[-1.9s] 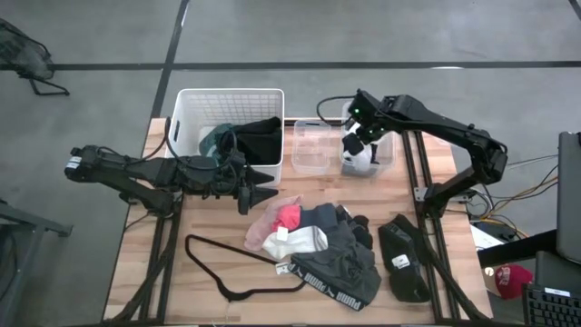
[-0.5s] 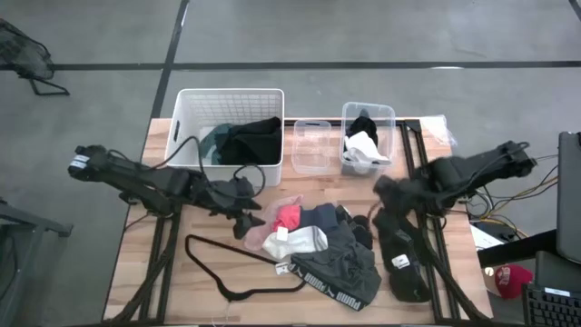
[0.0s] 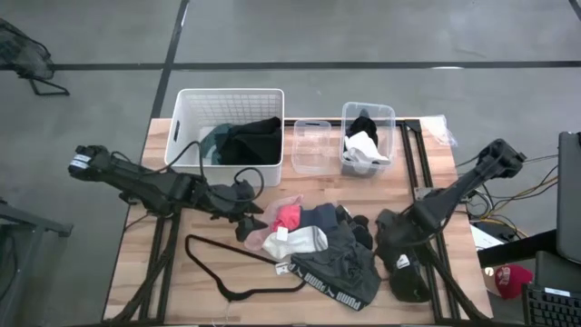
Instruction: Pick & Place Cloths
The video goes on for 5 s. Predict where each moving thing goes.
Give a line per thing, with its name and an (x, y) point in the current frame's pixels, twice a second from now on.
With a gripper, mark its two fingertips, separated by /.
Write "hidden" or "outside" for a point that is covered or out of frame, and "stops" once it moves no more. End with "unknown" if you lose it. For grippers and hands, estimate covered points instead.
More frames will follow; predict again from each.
black underwear with white label: (404, 259) (403, 259) (387, 235) (370, 209) (357, 180) (374, 130) (374, 126) (368, 138) stops
robot's right gripper: (391, 250)/(398, 241) (397, 249)/(404, 241) (384, 253)/(384, 253) (362, 220)/(362, 220) (366, 147)/(366, 147) (391, 89)/(391, 89) (387, 96)/(387, 96) (369, 135)/(369, 135) (368, 154)/(369, 153) (358, 135)/(365, 132) (352, 199)/(355, 189)

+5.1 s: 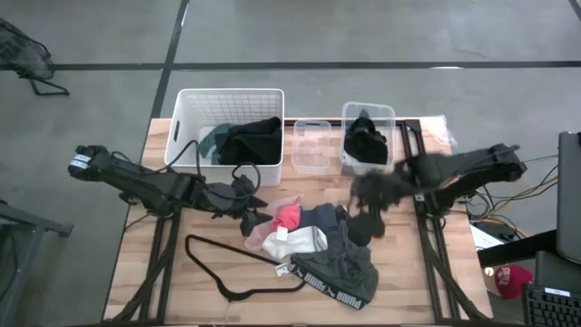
gray Puma boxer briefs: (338, 267) (338, 267) (338, 266) (335, 223) (348, 141) (371, 116) (365, 136) (364, 141) stops
robot's right gripper: (354, 221)/(356, 209) (349, 253)/(349, 242) (349, 254)/(349, 253) (341, 208)/(341, 207) (369, 113)/(369, 113) (386, 85)/(386, 85) (367, 129)/(367, 129) (374, 158)/(374, 158) (368, 143)/(373, 139) (362, 164)/(368, 155) (356, 225)/(358, 215)

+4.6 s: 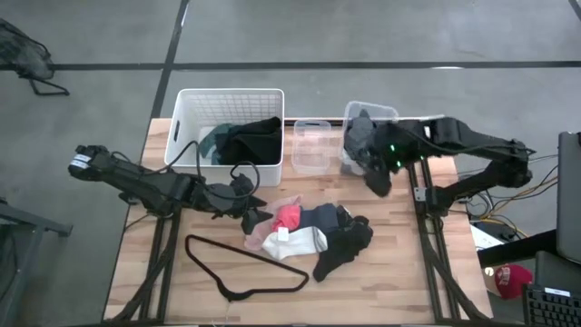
black briefs: (344, 244) (343, 247) (341, 251) (338, 240) (330, 208) (349, 178) (368, 148) stops
robot's left gripper: (266, 204)/(273, 215) (266, 204)/(273, 215) (266, 205)/(273, 215) (264, 206)/(271, 216) (281, 198)/(282, 210) stops
robot's right gripper: (362, 178)/(366, 168) (350, 232)/(352, 221) (357, 244)/(358, 236) (342, 253)/(342, 253) (344, 183)/(344, 182) (390, 79)/(391, 79) (379, 115)/(380, 115) (369, 146)/(369, 146) (369, 146)/(369, 146) (367, 126)/(372, 122) (343, 150)/(350, 139)

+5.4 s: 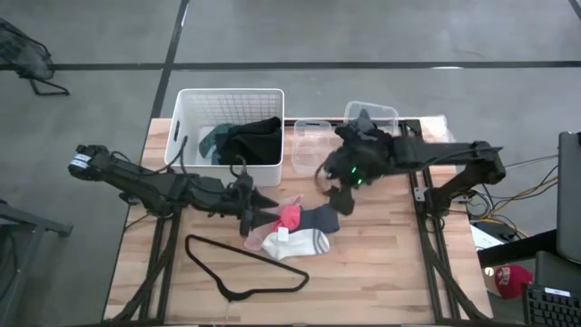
white sock: (296, 243) (296, 243) (297, 243) (295, 240) (284, 213) (276, 200) (281, 208) (280, 211) (288, 188) (299, 142) (309, 121)
robot's left gripper: (279, 205)/(281, 217) (269, 233)/(274, 247) (267, 234)/(274, 246) (278, 241)/(278, 242) (274, 201)/(274, 201) (274, 194)/(274, 195) (274, 197)/(274, 197) (275, 201)/(275, 201) (275, 196)/(275, 199) stops
robot's right gripper: (324, 193)/(328, 180) (316, 206)/(320, 194) (306, 204)/(310, 195) (306, 204)/(309, 197) (289, 217)/(291, 209) (281, 213)/(286, 197) (283, 214)/(288, 198) (282, 207)/(283, 203) (295, 181)/(295, 181) (305, 139)/(306, 139) (317, 114)/(317, 113)

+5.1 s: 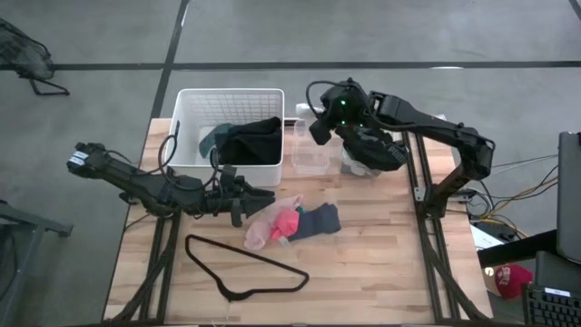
white sock: (310, 118) (310, 137) (309, 148) stops
navy sock: (315, 222) (315, 222) (315, 222) (315, 222) (315, 222) (316, 222) (316, 222) (310, 223) (302, 208) (303, 170) (312, 128)
robot's right gripper: (317, 116)/(317, 116) (316, 131)/(317, 130) (312, 144)/(319, 139) (305, 188)/(309, 178) (320, 217)/(324, 205) (326, 223)/(331, 211) (333, 221)/(337, 215) (325, 225)/(325, 225) (309, 213)/(309, 213) (311, 162)/(312, 162) (320, 129)/(320, 129)

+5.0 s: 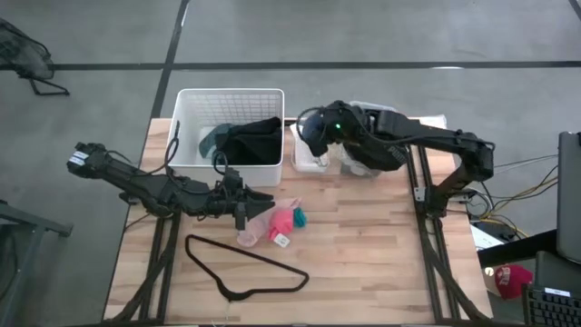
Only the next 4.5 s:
navy sock: (312, 128) (308, 139) (305, 149) stops
bright pink sock with tag: (281, 224) (281, 224) (281, 224) (281, 224) (281, 225) (280, 227) (279, 227) (290, 183) (306, 143) (314, 132)
robot's left gripper: (273, 198)/(275, 203) (273, 198)/(275, 203) (273, 198)/(275, 203) (273, 198)/(275, 203) (274, 193)/(274, 198) (273, 192)/(274, 197) (273, 191)/(273, 195) stops
robot's right gripper: (320, 129)/(320, 129) (314, 138)/(314, 138) (310, 151)/(317, 146) (299, 180)/(305, 167) (281, 220)/(285, 206) (283, 236)/(287, 224) (286, 229)/(286, 228) (298, 189)/(298, 189) (317, 135)/(317, 135) (320, 129)/(322, 128)

